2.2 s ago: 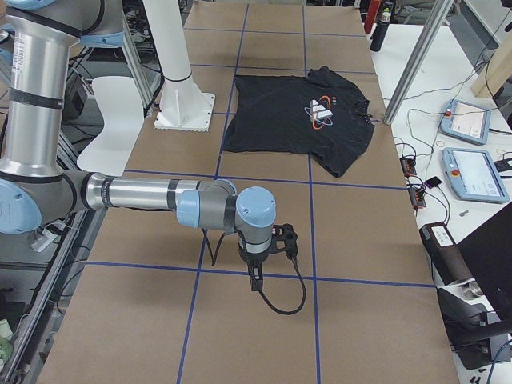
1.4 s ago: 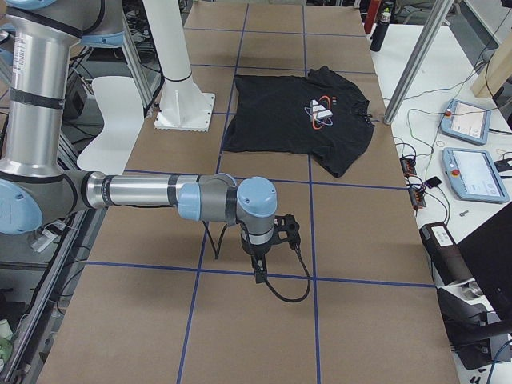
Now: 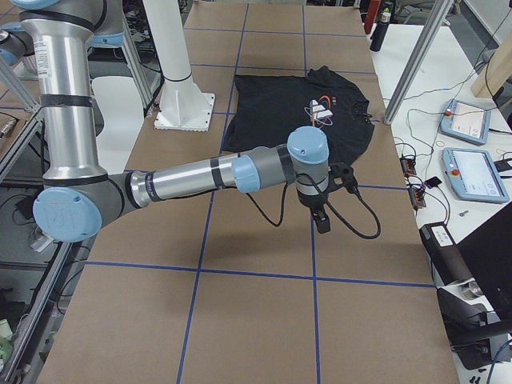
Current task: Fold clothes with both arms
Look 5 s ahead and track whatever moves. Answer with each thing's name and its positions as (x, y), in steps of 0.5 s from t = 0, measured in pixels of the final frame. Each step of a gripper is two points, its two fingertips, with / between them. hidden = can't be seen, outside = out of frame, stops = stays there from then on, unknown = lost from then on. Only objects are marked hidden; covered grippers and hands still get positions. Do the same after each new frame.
robot's left gripper: outside outside outside/(325, 5) stops
robot's right gripper: (312, 204)/(323, 230) (332, 182)/(341, 205) (338, 153)/(343, 172) (343, 158)/(345, 175) (342, 160)/(343, 175) (340, 165)/(341, 177) (341, 170)/(341, 173) (343, 160)/(343, 160) (343, 131)/(343, 131) (341, 117)/(341, 118) (337, 115)/(337, 115)

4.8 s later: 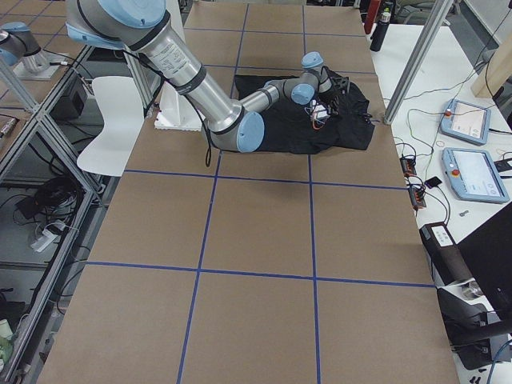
robot's left gripper: outside/(323, 7) outside/(323, 7) (332, 5)/(324, 13) (335, 26)/(331, 32) (336, 47)/(334, 54) (331, 58)/(331, 66) (329, 63)/(328, 70) (328, 65)/(327, 70) stops
robot's right gripper: (338, 116)/(338, 116) (337, 113)/(337, 114) (339, 100)/(338, 110) (337, 103)/(337, 117) (331, 126)/(336, 143) (327, 145)/(333, 164) stops

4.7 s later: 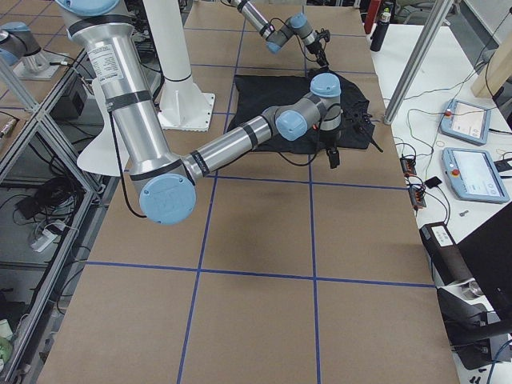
robot's left gripper: (326, 66)/(326, 70) (325, 66)/(325, 70) (325, 69)/(325, 70) (325, 69)/(325, 69) (328, 68)/(328, 68) (330, 74)/(331, 74) (331, 90)/(331, 90) (332, 90)/(332, 92) (322, 72)/(320, 80) (299, 56)/(294, 61) (274, 54)/(269, 59)
robot's right gripper: (327, 148)/(333, 167) (327, 149)/(333, 167) (327, 149)/(333, 167) (327, 148)/(333, 167) (327, 148)/(334, 166) (328, 147)/(334, 166) (328, 147)/(334, 165) (328, 146)/(333, 165) (322, 132)/(325, 151) (291, 125)/(290, 142) (255, 125)/(252, 141)

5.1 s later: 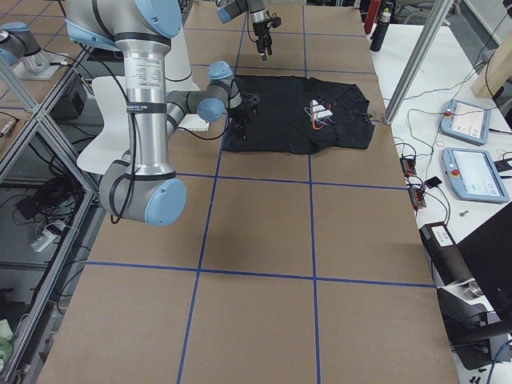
robot's left gripper: (271, 56)/(265, 61) (252, 65)/(248, 71) (241, 70)/(237, 76) (238, 75)/(235, 79) (237, 76)/(236, 79) (237, 77)/(236, 79) (237, 77)/(237, 78) stops
robot's right gripper: (251, 124)/(247, 141) (234, 124)/(231, 140) (234, 123)/(230, 139) (234, 123)/(231, 139) (234, 123)/(231, 139) (234, 123)/(231, 139) (234, 123)/(231, 138) (234, 125)/(231, 141) (235, 131)/(232, 147) (229, 136)/(226, 150) (225, 141)/(223, 151)

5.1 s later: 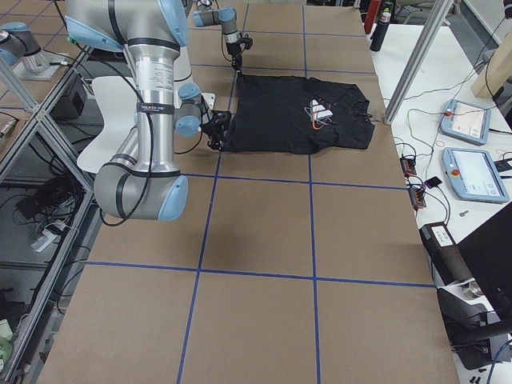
black printed T-shirt: (297, 115) (297, 115) (297, 115) (297, 113) (295, 110) (277, 107) (258, 105) (269, 109) (281, 114) (285, 112) (288, 112)
robot's left gripper: (240, 77)/(240, 77) (240, 77)/(240, 77) (240, 77)/(240, 77) (240, 75)/(240, 75) (239, 58)/(239, 58) (239, 41)/(239, 42) (222, 35)/(222, 35) (238, 48)/(238, 49) (274, 47)/(274, 47) (290, 35)/(290, 35) (308, 47)/(308, 48)
robot's right gripper: (225, 142)/(222, 151) (225, 144)/(222, 152) (224, 148)/(224, 148) (226, 142)/(226, 142) (233, 123)/(233, 123) (209, 100)/(209, 100) (185, 88)/(185, 88) (214, 89)/(213, 89) (248, 99)/(248, 99) (264, 101)/(264, 101) (285, 106)/(285, 106)

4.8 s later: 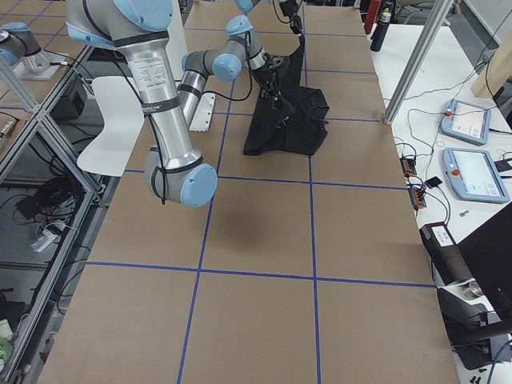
black printed T-shirt: (287, 110) (288, 113) (290, 116) (290, 118) (290, 119) stops
robot's left gripper: (301, 41)/(301, 41) (318, 58)/(318, 59) (325, 71)/(325, 71) (327, 76)/(327, 76) (327, 78)/(327, 78) (328, 75)/(327, 79) (315, 65)/(309, 72) (294, 64)/(288, 71) (277, 75)/(270, 79) (272, 80)/(267, 83) (272, 80)/(268, 83)
robot's right gripper: (278, 102)/(278, 102) (294, 117)/(294, 118) (304, 135)/(304, 135) (305, 145)/(305, 146) (306, 152)/(306, 152) (311, 146)/(309, 151) (311, 128)/(307, 142) stops

